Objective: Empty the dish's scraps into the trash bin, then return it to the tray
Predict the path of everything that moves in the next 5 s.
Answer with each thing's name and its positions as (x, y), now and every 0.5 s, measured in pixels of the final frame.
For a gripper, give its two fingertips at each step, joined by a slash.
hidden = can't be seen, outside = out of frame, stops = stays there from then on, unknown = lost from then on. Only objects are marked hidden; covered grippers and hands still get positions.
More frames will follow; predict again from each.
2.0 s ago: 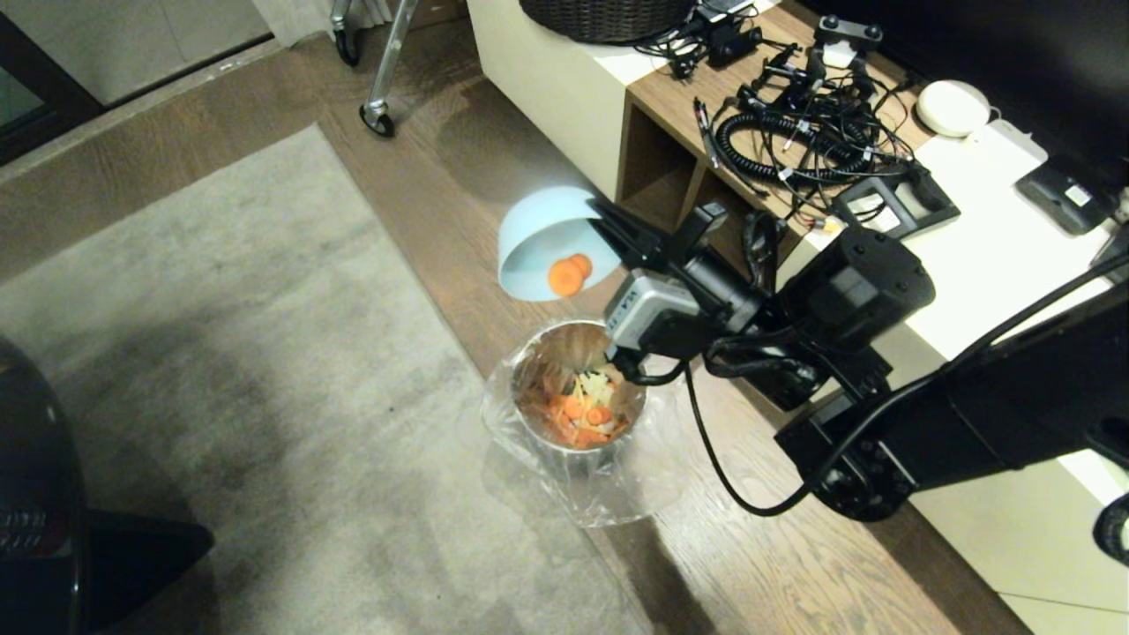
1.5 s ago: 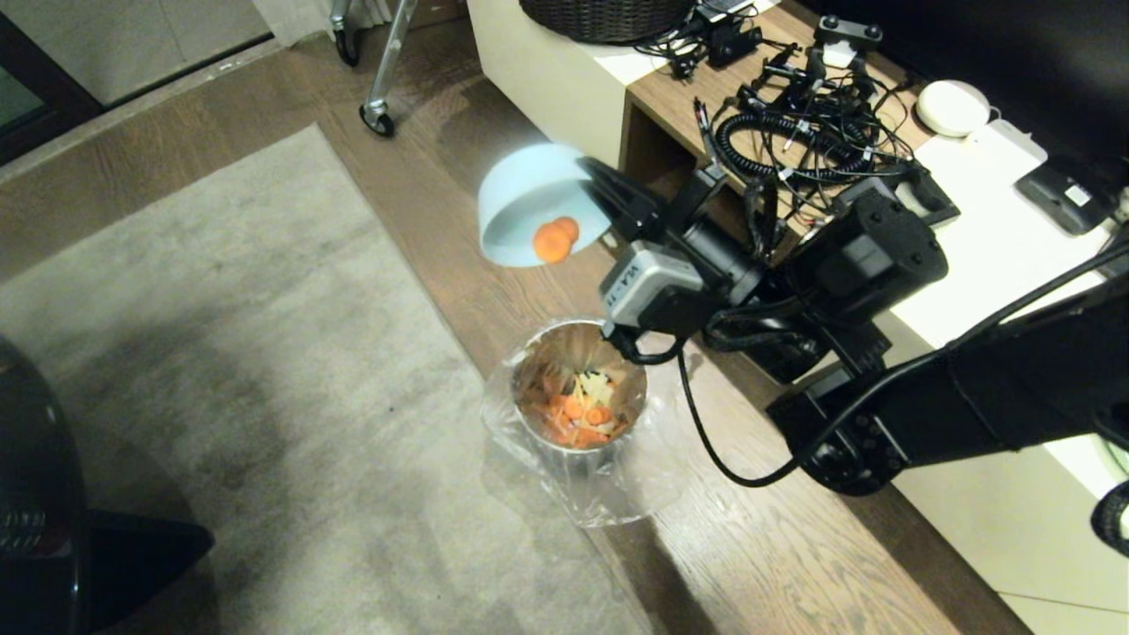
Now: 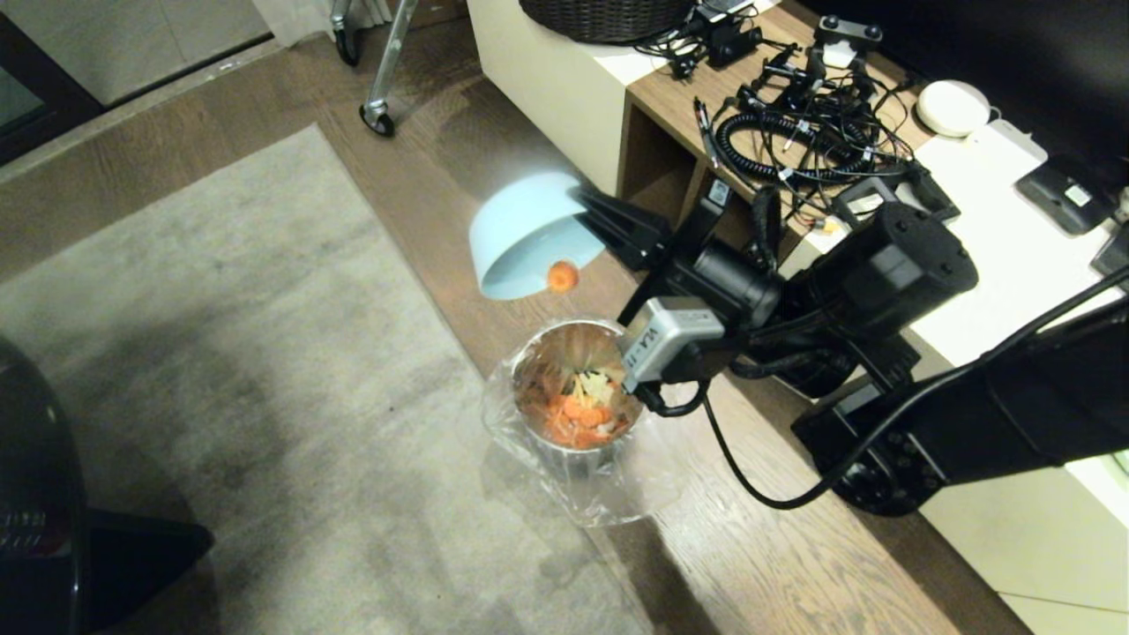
light blue bowl: (538, 235) (538, 251) (563, 269) (628, 294) (701, 330) (772, 374) (832, 456) (886, 527) (927, 555) (981, 585) (1037, 617)
small carrot slice: (563, 277) (567, 359) (570, 407) stops
robot's right gripper: (568, 194)/(569, 190) (561, 205)/(562, 202) (591, 230)/(593, 227) (664, 257)/(666, 255) (762, 297)/(765, 295) (814, 360)/(816, 360) (894, 448)/(897, 448) (939, 522)/(942, 522) (973, 563)/(976, 563) (1048, 593)/(1052, 594) (1107, 627)/(1111, 627)

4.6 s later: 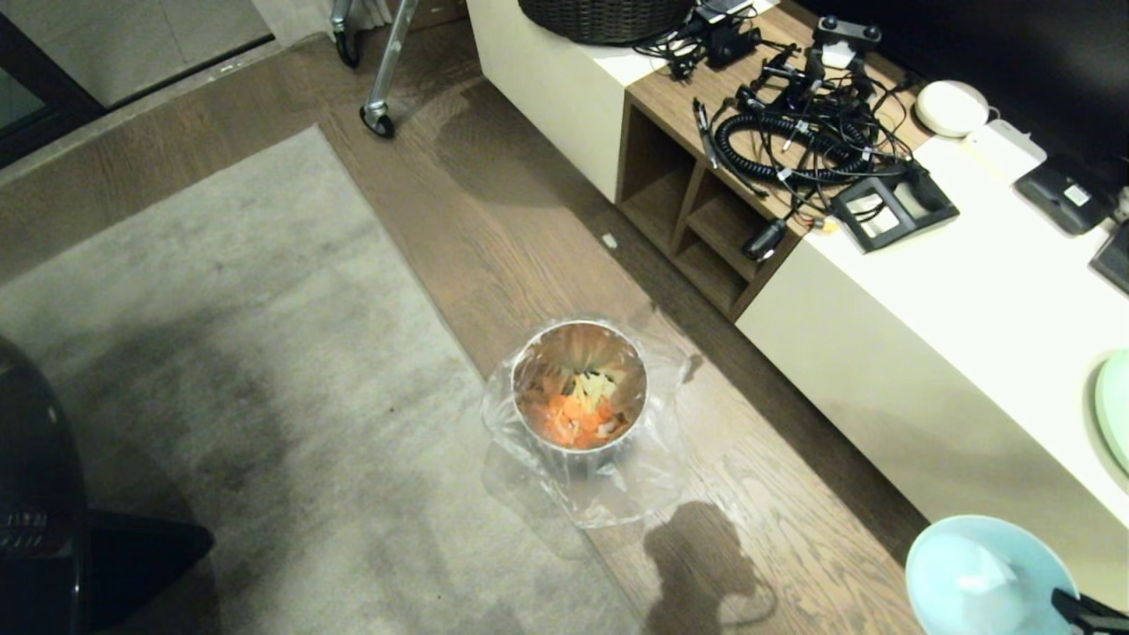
light blue bowl: (991, 591) (1046, 622) (1062, 633) (1053, 633) (1081, 633) (1090, 633) stops
large carrot slice: (584, 415) (584, 415) (584, 415) (584, 415) (584, 415) (584, 415) (584, 415) (582, 393) (580, 371) (579, 359) (579, 351)
small carrot slice: (570, 407) (570, 407) (570, 407) (570, 407) (570, 407) (570, 407) (570, 407) (569, 386) (568, 364) (567, 352) (566, 344)
robot's right gripper: (1058, 601)/(1062, 601) outside outside outside outside outside stops

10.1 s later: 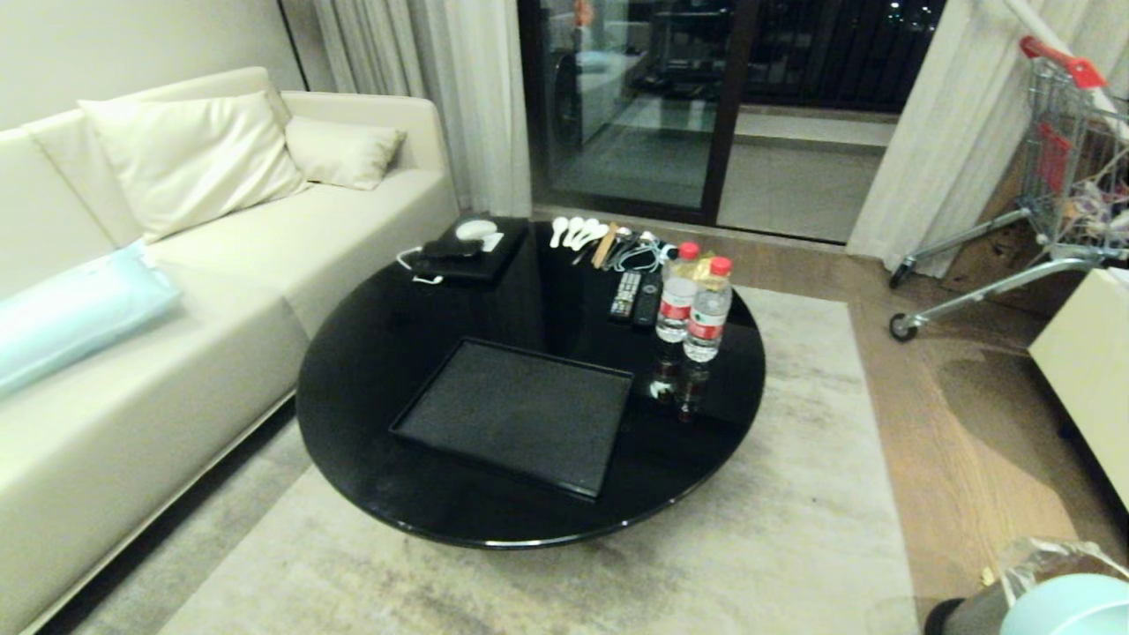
light blue bowl: (1094, 633) (1094, 633) (1094, 633) (1094, 633) (1094, 633) (1094, 633) (1095, 633) (1070, 626) hidden hidden (917, 633)
robot's right gripper: outside outside outside outside outside outside outside outside (1044, 604)/(1045, 599) outside (905, 627)/(904, 623)

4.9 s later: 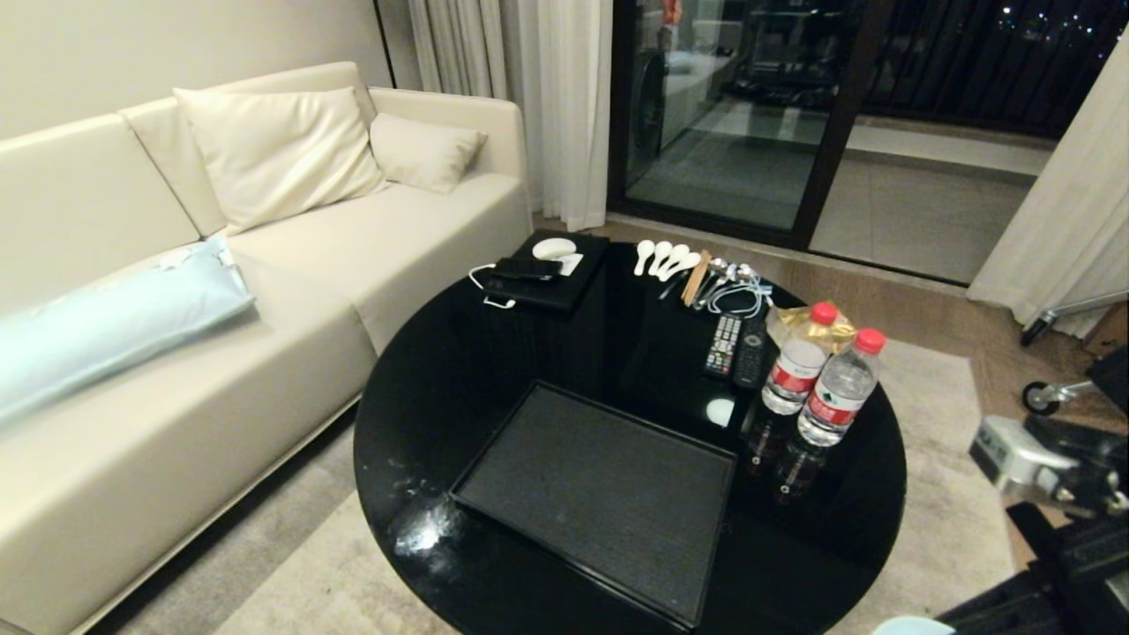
light blue bowl: (931, 633) (797, 601) (633, 528) (595, 508) (604, 502) (616, 492) stops
robot's right gripper: outside/(916, 633) (776, 548)/(776, 546) (632, 476)/(634, 474) (638, 487)/(641, 486) (640, 473)/(642, 472) (648, 468)/(661, 466) (635, 455)/(683, 452) (660, 435)/(729, 431) (754, 465)/(794, 463) (913, 515)/(915, 515) (1039, 631)/(1041, 630)

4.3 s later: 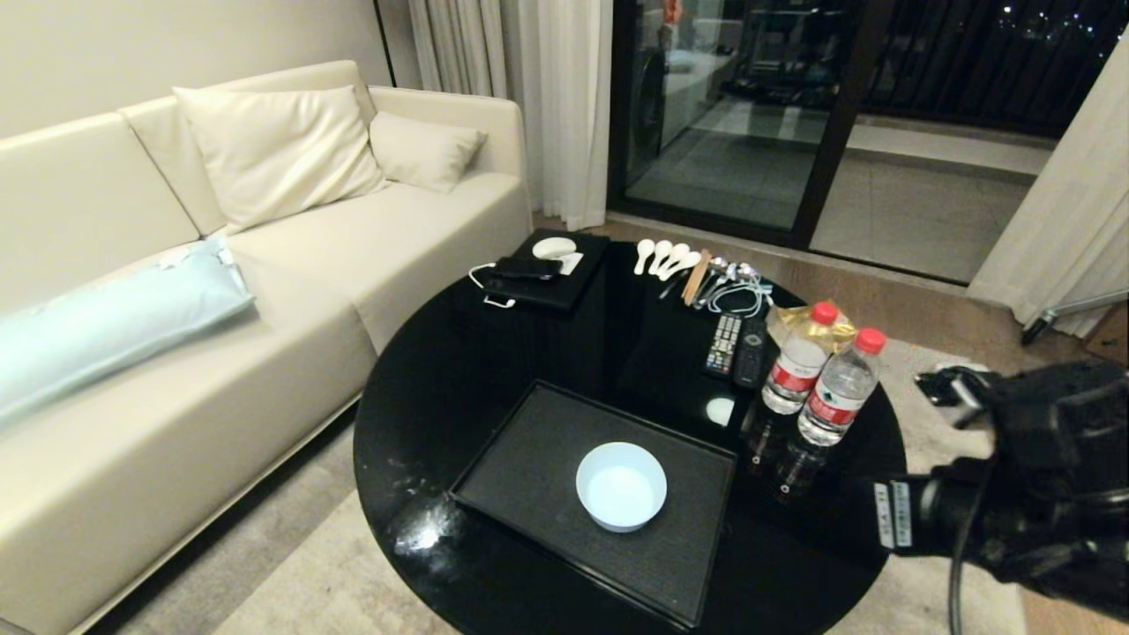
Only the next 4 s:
robot's right gripper: (859, 486)/(861, 486) (1009, 594)/(1011, 594) outside outside outside outside outside stops

